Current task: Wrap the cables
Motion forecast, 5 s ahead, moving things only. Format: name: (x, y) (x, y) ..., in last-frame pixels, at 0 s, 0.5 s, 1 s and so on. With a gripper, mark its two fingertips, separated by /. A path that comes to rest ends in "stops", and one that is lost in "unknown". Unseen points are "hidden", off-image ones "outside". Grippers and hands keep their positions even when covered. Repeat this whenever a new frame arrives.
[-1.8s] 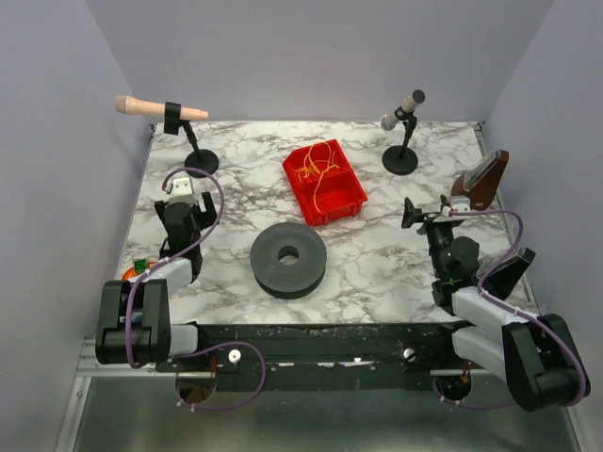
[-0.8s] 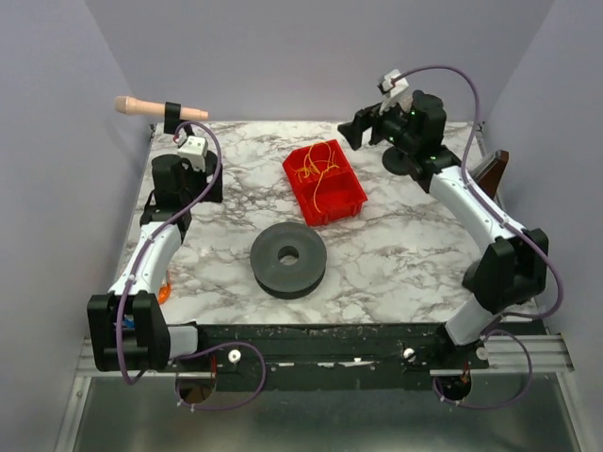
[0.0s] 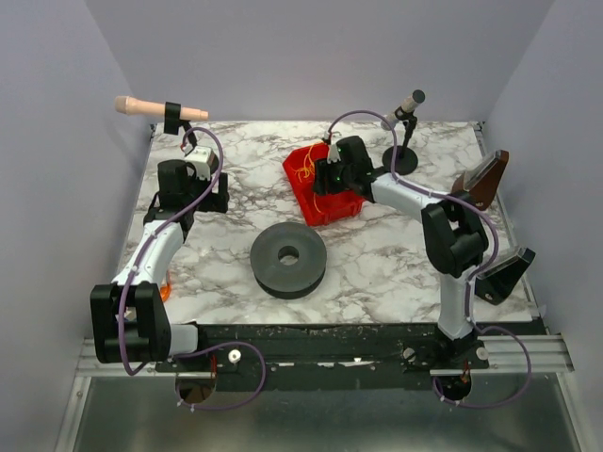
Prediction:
yellow cable: (318, 171) (318, 171) (318, 171) (318, 169) (318, 163) (318, 152) (346, 122) (354, 109) (372, 109) (328, 67) (283, 73)
robot's left gripper: (199, 192)/(229, 196) (198, 191)/(228, 195) (197, 191)/(228, 195) (198, 192)/(228, 196) (198, 192)/(228, 196) (199, 184)/(230, 189) (247, 119)/(273, 143) (320, 173)/(331, 204) (336, 142)/(351, 169) (326, 127)/(326, 127) (222, 35)/(222, 35)
robot's right gripper: (311, 189)/(325, 185) (309, 191)/(319, 188) (306, 200)/(312, 198) (309, 197)/(309, 196) (313, 188)/(313, 188) (315, 120)/(315, 120) (355, 27)/(355, 27) (358, 25)/(358, 25) (386, 38)/(386, 38) (391, 51)/(391, 51) (376, 76)/(376, 76)

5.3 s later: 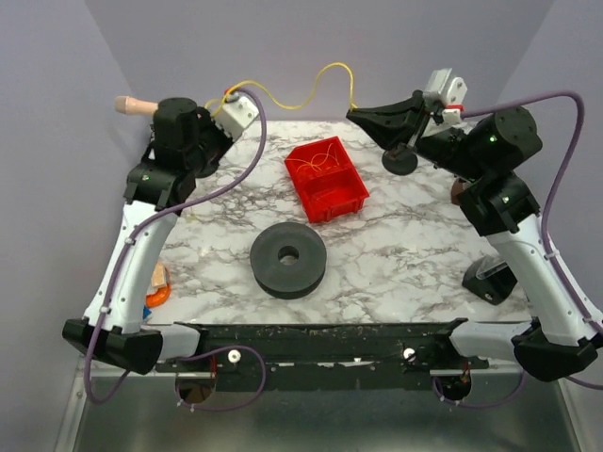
yellow cable: (255, 118) (272, 192) (276, 200) (276, 202) (275, 198) (277, 202) (272, 204) (270, 202) (267, 202) stops
robot's left gripper: (224, 135)/(224, 135) (212, 211)/(225, 227) (222, 160)/(241, 173) (262, 178)/(273, 178) (266, 172)/(275, 169) (263, 166)/(270, 163) (271, 168)/(275, 166) (274, 171)/(274, 171) (254, 169)/(254, 169) (247, 172)/(247, 172) (247, 174)/(247, 174)
robot's right gripper: (348, 112)/(348, 112) (308, 156)/(308, 156) (299, 173)/(299, 173) (281, 179)/(281, 179) (274, 174)/(274, 174) (279, 182)/(279, 182) (266, 187)/(266, 187) (265, 189)/(267, 182) (311, 224)/(331, 197) (320, 233)/(337, 227) (319, 246)/(327, 246)

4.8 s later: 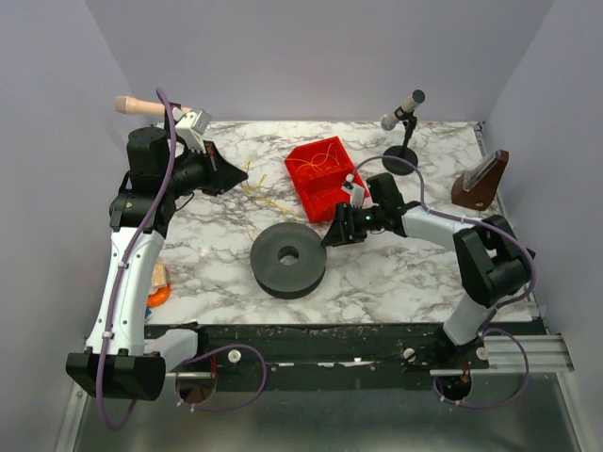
dark grey spool: (288, 260) (288, 260) (288, 252) (301, 230) (306, 245) (300, 249) (300, 249) (301, 252) (305, 251) (310, 247) (310, 247)
yellow cable: (264, 202) (264, 202) (259, 202) (254, 202) (257, 207) (276, 214) (299, 222) (311, 235) (314, 235) (322, 224) (325, 220)
robot's left gripper: (247, 174)/(247, 174) (247, 174)/(247, 174) (246, 174)/(246, 174) (245, 174)/(245, 174) (250, 184)/(250, 184) (305, 198)/(305, 198) (315, 219)/(315, 219) (302, 246)/(302, 246) (284, 262)/(284, 262) (293, 246)/(293, 249) (295, 237)/(297, 248)
robot's right gripper: (321, 245)/(332, 245) (318, 250)/(325, 252) (316, 246)/(316, 246) (324, 227)/(324, 227) (325, 246)/(325, 246) (321, 250)/(321, 250) (325, 253)/(325, 253) (323, 255)/(323, 255) stops

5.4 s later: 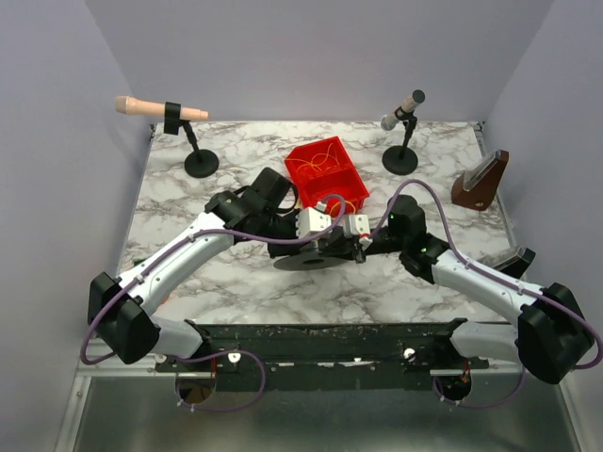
dark grey spool: (310, 247) (310, 246) (310, 246) (308, 248) (303, 245) (281, 219) (256, 200) (250, 199) (258, 186) (272, 178) (275, 183)
yellow cable: (327, 218) (327, 217) (326, 217) (327, 217) (331, 221) (332, 242) (325, 240) (322, 240) (307, 245) (275, 240) (265, 214)
robot's left gripper: (299, 251)/(300, 257) (295, 224)/(298, 251) (292, 205)/(300, 234) (299, 217)/(305, 242) (296, 238)/(296, 238) (267, 207)/(267, 207) (233, 198)/(233, 198) (230, 195)/(230, 195) (234, 177)/(234, 177) (250, 173)/(250, 173) (254, 178)/(254, 178)
robot's right gripper: (319, 253)/(319, 253) (319, 252)/(319, 252) (319, 252)/(319, 252) (317, 251)/(317, 251) (317, 254)/(315, 242) (323, 206)/(341, 173) (334, 268)/(337, 241) (341, 291)/(336, 270) (310, 273)/(310, 273) (253, 246)/(253, 246) (239, 157)/(239, 157)

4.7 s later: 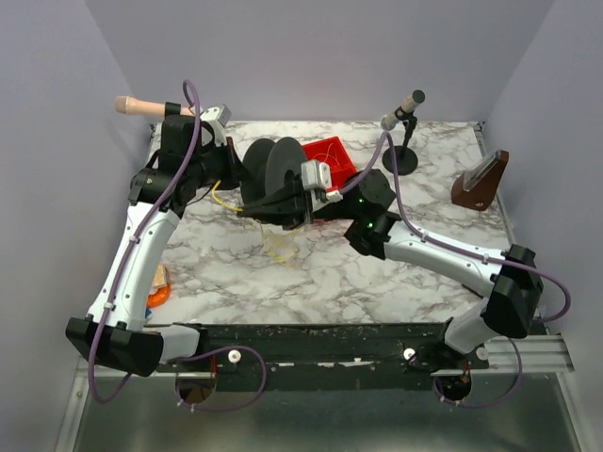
dark grey spool: (274, 181) (275, 184) (273, 190) (277, 204) (274, 207) (268, 200) (265, 221) (269, 230) (278, 205) (281, 180) (280, 172)
yellow cable: (265, 231) (266, 206) (273, 207) (280, 206) (281, 211) (279, 212) (279, 227) (285, 233) (283, 220) (280, 206) (280, 200)
robot's left gripper: (252, 176)/(252, 176) (253, 178)/(253, 178) (251, 182)/(251, 182) (255, 195)/(255, 195) (252, 195)/(252, 195) (248, 187)/(248, 187) (248, 214)/(248, 214) (253, 212)/(253, 212) (257, 199)/(257, 199) (257, 163)/(257, 163) (256, 158)/(256, 158)
robot's right gripper: (238, 212)/(238, 212) (251, 141)/(251, 141) (280, 129)/(280, 129) (295, 149)/(299, 144) (303, 171)/(312, 162) (322, 187)/(336, 170) (332, 209)/(343, 181) (325, 224)/(327, 201) (320, 228)/(325, 205) (301, 228)/(309, 211) (313, 250)/(322, 230)

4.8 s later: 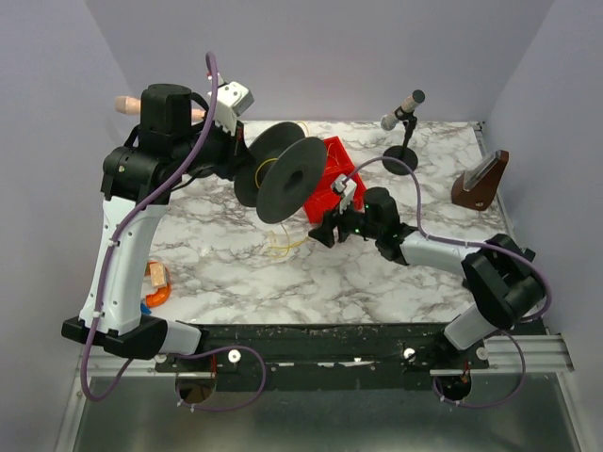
dark grey spool: (280, 172) (279, 171) (279, 169) (278, 173) (276, 181) (274, 197) (271, 220) (263, 245) (260, 252) (261, 252) (265, 255)
yellow cable: (280, 201) (280, 199) (281, 198) (281, 199) (283, 202) (291, 201) (309, 192) (320, 182) (334, 179) (346, 186) (354, 199)
robot's left gripper: (257, 161)/(257, 161) (255, 155)/(255, 155) (254, 157)/(254, 157) (254, 157)/(254, 157) (253, 168)/(253, 168) (251, 181)/(251, 181) (251, 205)/(251, 205) (250, 229)/(250, 229) (249, 235)/(249, 235) stops
robot's right gripper: (308, 235)/(321, 220) (307, 241)/(311, 217) (302, 238)/(303, 213) (303, 233)/(303, 221) (308, 223)/(308, 223) (323, 209)/(323, 209) (354, 169)/(354, 169) (383, 114)/(383, 114) (413, 95)/(413, 95) (443, 91)/(443, 91) (436, 102)/(436, 102)

